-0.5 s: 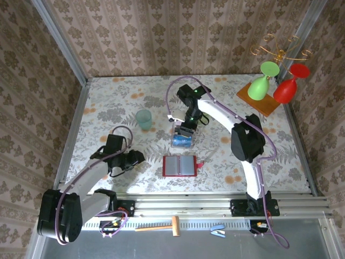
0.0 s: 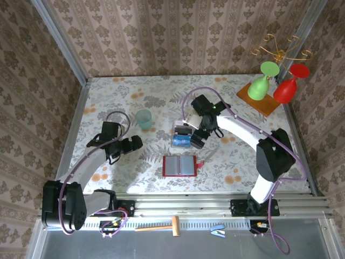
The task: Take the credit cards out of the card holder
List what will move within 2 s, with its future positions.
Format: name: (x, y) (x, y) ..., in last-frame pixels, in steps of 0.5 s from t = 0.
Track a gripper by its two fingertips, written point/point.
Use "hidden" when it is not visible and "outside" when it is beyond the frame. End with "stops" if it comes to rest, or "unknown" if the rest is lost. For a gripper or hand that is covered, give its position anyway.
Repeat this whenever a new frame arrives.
robot's left gripper: (123, 150)/(139, 144) (108, 139)/(127, 136) (99, 134)/(118, 132) (98, 124)/(116, 121) (107, 122)/(125, 123)
robot's right gripper: (196, 143)/(205, 127) (210, 139)/(225, 127) (230, 129)/(249, 126) (238, 118)/(257, 120) (231, 120)/(249, 121)

